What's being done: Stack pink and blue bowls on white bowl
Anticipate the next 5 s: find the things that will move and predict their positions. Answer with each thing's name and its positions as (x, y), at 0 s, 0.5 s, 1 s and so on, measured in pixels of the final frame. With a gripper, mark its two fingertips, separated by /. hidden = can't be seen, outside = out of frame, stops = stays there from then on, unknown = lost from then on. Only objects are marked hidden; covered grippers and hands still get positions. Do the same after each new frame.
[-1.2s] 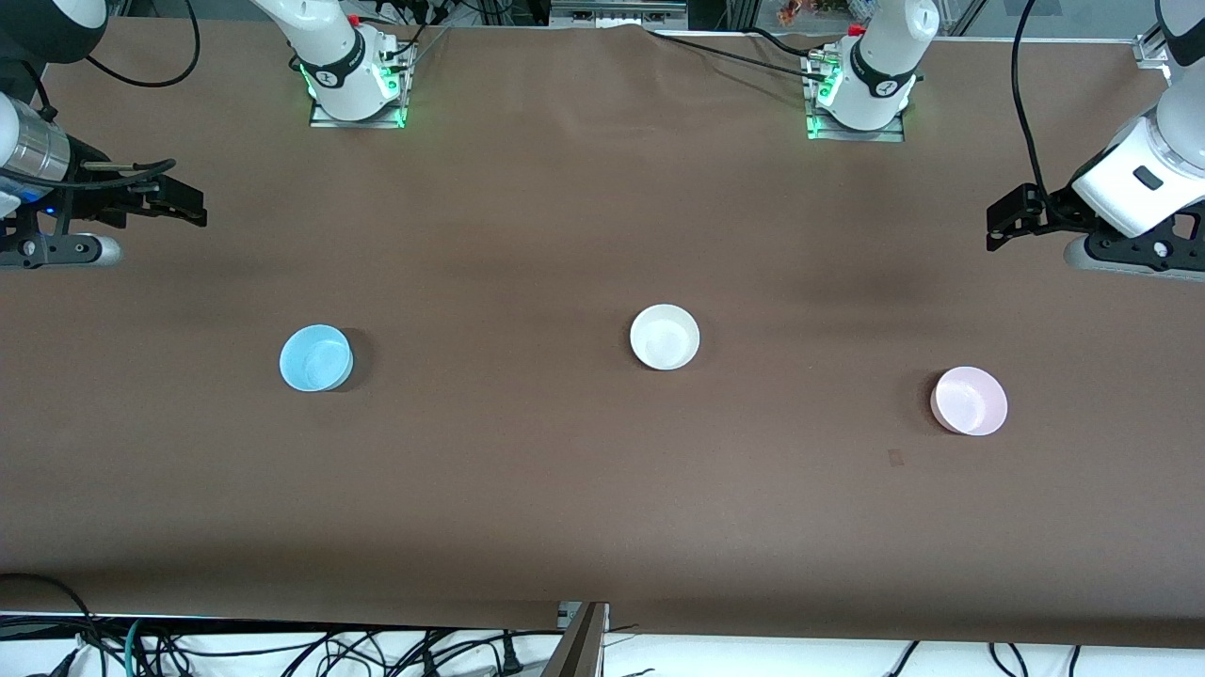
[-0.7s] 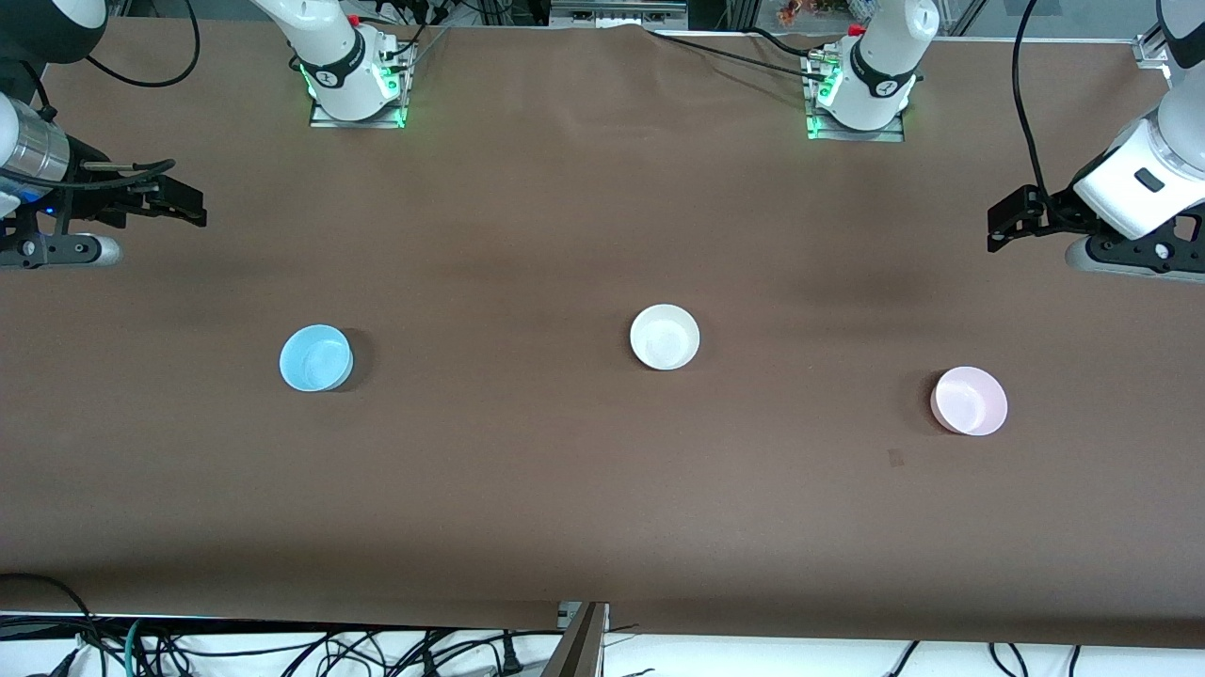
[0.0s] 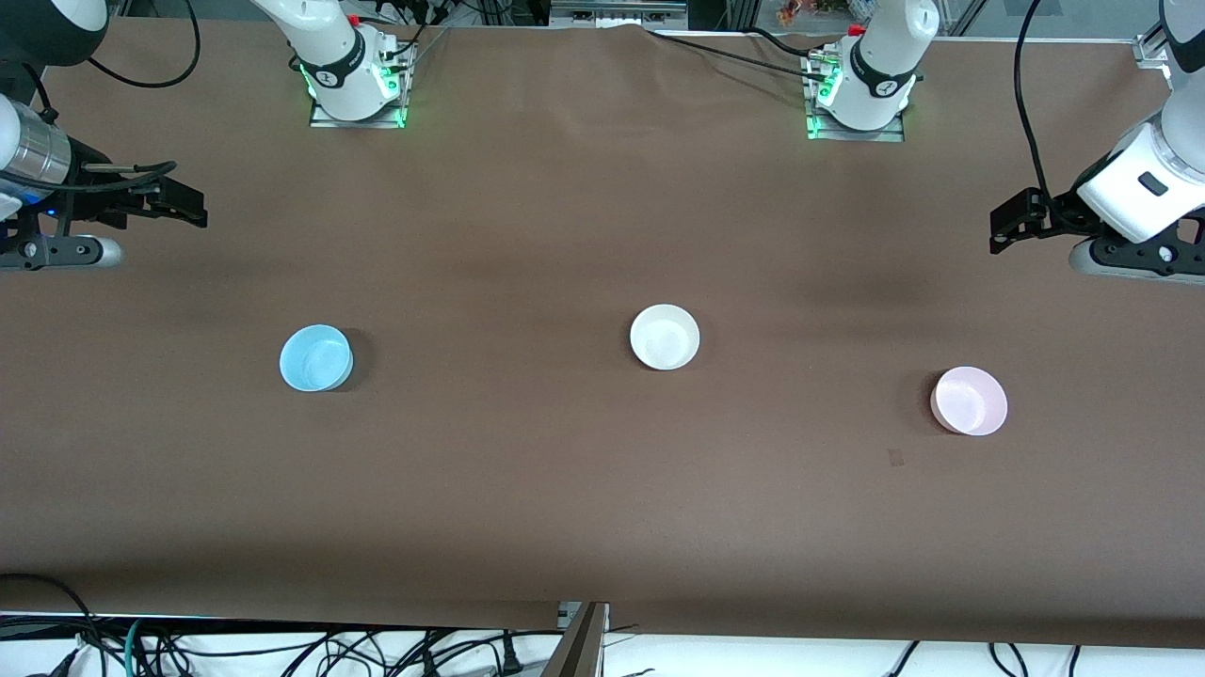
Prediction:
pink bowl: (970, 401) (970, 401) (970, 401) (970, 401) (970, 401) (970, 401) (970, 397) (970, 387) (961, 383) (952, 379) (890, 363)
robot's left gripper: (995, 246)/(1073, 253) (995, 251)/(1072, 257) (1001, 260)/(1078, 265) (1053, 294)/(1128, 301) (1054, 359)/(1122, 374) (1011, 381)/(1066, 402) (999, 389)/(1044, 416) (994, 398)/(1004, 404) (999, 403)/(1000, 404) (996, 408)/(998, 409) (931, 381)/(932, 382)
robot's right gripper: (127, 222)/(201, 221) (127, 222)/(201, 221) (127, 222)/(201, 221) (127, 222)/(201, 221) (127, 223)/(201, 222) (127, 223)/(201, 222) (125, 230)/(199, 228) (124, 232)/(198, 230) (123, 234)/(197, 231) (131, 245)/(203, 242) (155, 273)/(223, 270)

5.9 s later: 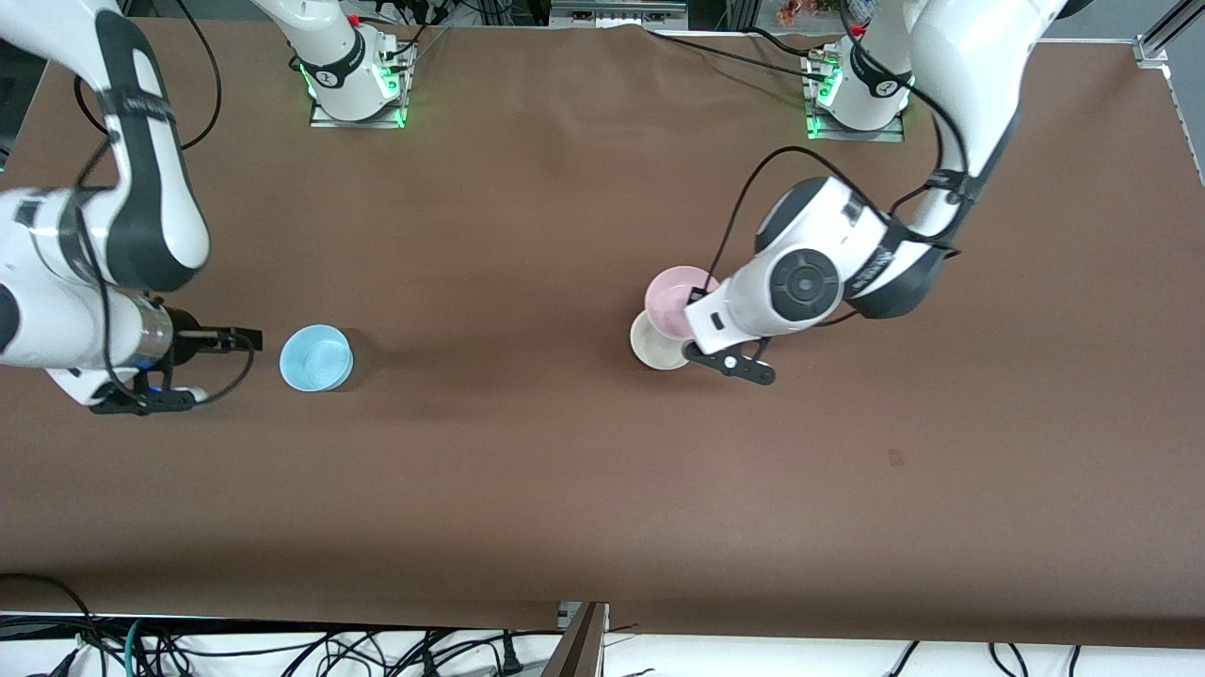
pink bowl: (682, 303) (667, 317) (666, 325) (665, 329) stops
blue bowl: (316, 357) (316, 357) (316, 357) (316, 357) (316, 357) (316, 357) (315, 362) (343, 363) (407, 360) (471, 357) (558, 351)
robot's left gripper: (716, 311)/(718, 312) (699, 323)/(701, 323) (698, 330)/(700, 331) (695, 336)/(697, 337) (695, 335)/(699, 337) (677, 329)/(706, 336) (711, 323)/(766, 334) (857, 323)/(928, 322) (957, 278)/(1038, 276) (981, 275)/(1055, 281) (978, 254)/(1053, 259)
robot's right gripper: (198, 346)/(257, 345) (214, 367)/(269, 367) (226, 368)/(275, 370) (233, 374)/(281, 375) (252, 367)/(297, 367) (264, 363)/(299, 362) (281, 364)/(288, 363) (283, 367)/(284, 367) (294, 382)/(295, 382) (412, 364)/(413, 364) (531, 344)/(532, 344)

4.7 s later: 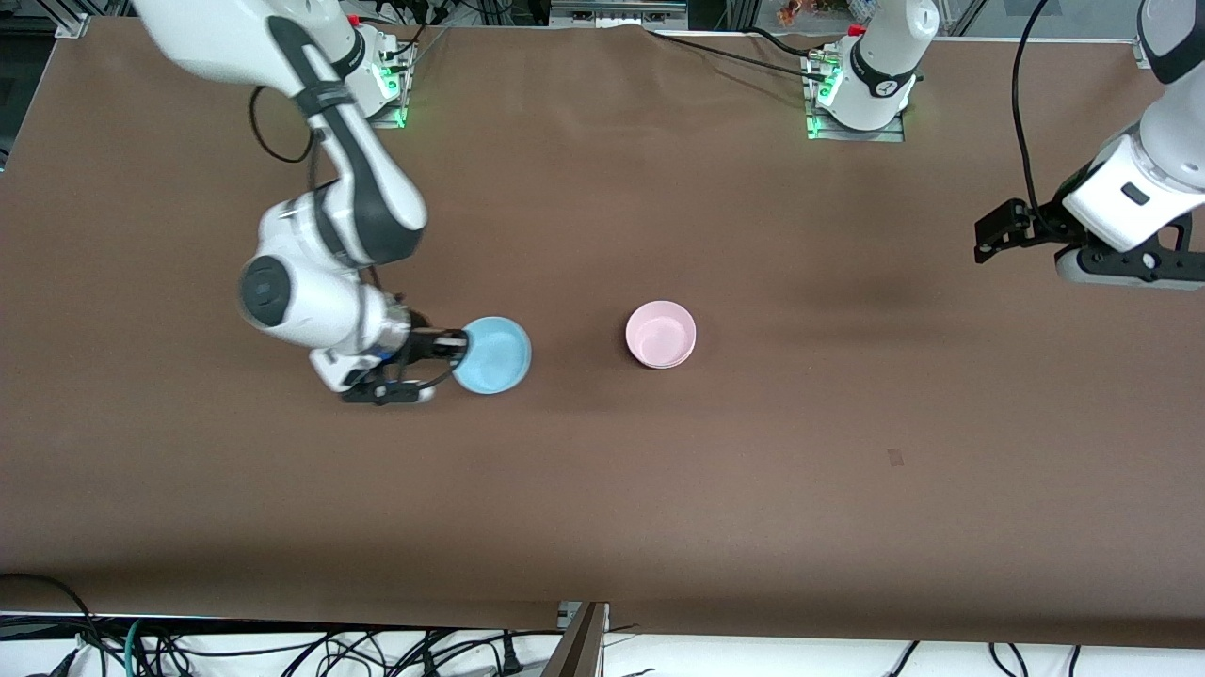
blue bowl: (491, 355) (588, 349) (648, 343) (664, 337) stops
robot's left gripper: (979, 258)/(1054, 262) (976, 255)/(1051, 260) (978, 255)/(1052, 259) (985, 253)/(1059, 257) (982, 251)/(1056, 255) (982, 250)/(1056, 253) (987, 248)/(1060, 251) (989, 248)/(1063, 250) (1000, 248)/(1073, 249) stops
robot's right gripper: (453, 357)/(454, 357) (560, 341)/(561, 341) (625, 338)/(626, 338) (632, 334)/(634, 334) (634, 329)/(635, 329) (622, 317)/(623, 317) (621, 318)/(622, 318) (623, 318)/(624, 318) (627, 319)/(628, 319) (627, 323)/(633, 324) (603, 323)/(646, 330)

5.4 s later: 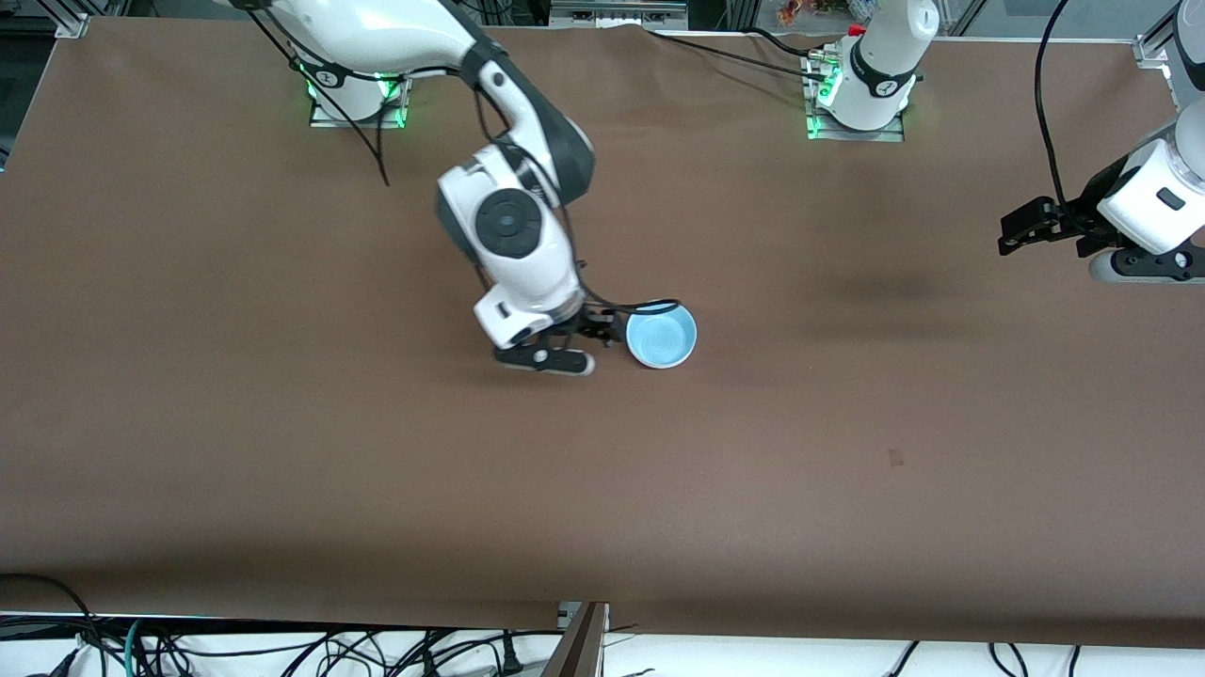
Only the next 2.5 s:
robot's right gripper: (548, 335)/(603, 342) (416, 343)/(479, 338) (293, 318)/(363, 308) (200, 259)/(275, 253) (130, 240)/(208, 241) (96, 225)/(175, 223)

